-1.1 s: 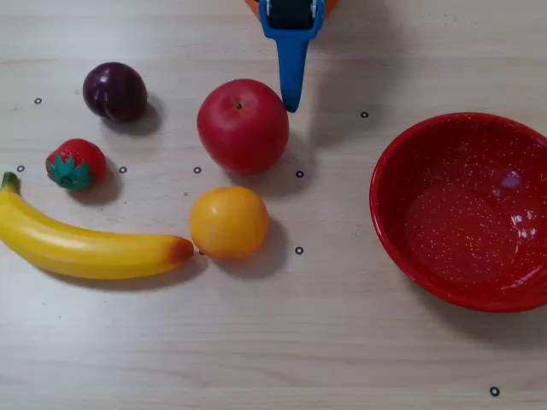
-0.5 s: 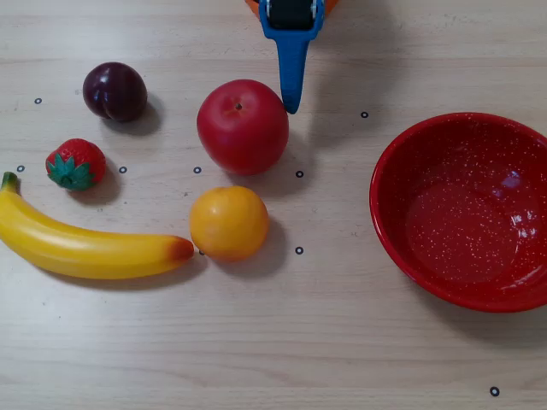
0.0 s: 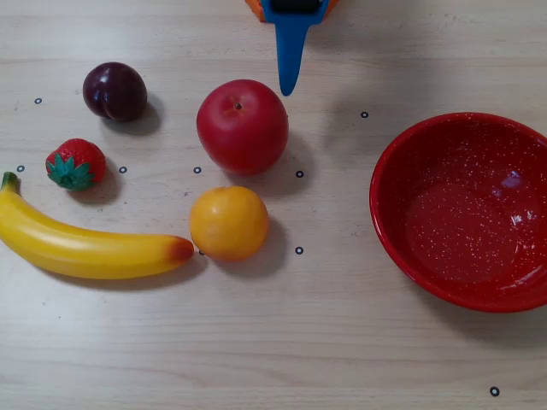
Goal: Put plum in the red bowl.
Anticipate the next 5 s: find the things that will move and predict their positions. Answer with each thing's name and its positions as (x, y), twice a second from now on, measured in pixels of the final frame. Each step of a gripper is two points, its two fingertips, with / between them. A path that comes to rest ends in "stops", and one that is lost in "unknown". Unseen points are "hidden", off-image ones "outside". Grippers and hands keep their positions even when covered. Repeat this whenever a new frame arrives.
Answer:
blue robot gripper: (286, 94)/(286, 90) (227, 56)/(228, 53) (134, 84)/(134, 75) (112, 108)/(111, 81) (114, 112)/(111, 81) (117, 117)/(112, 81) (120, 123)/(112, 82) (125, 133)/(115, 85) (131, 138)/(119, 88) stops

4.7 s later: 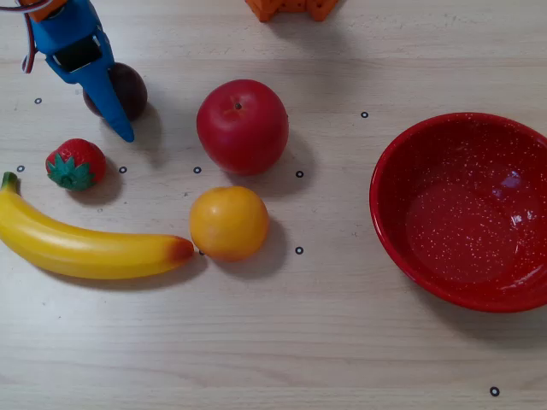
dark purple plum: (115, 92) (115, 92) (116, 92) (106, 82) (98, 65) (219, 64) (460, 62) (465, 160) (470, 227) (477, 247) (468, 248)
blue robot gripper: (130, 140)/(118, 90) (131, 133)/(118, 90) (132, 130)/(119, 89) (120, 120)/(108, 79) (109, 108)/(99, 61) (239, 106)/(211, 58) (513, 78)/(424, 48) (534, 137)/(431, 117) (486, 152)/(402, 139) (333, 102)/(318, 93) (283, 110)/(283, 104)

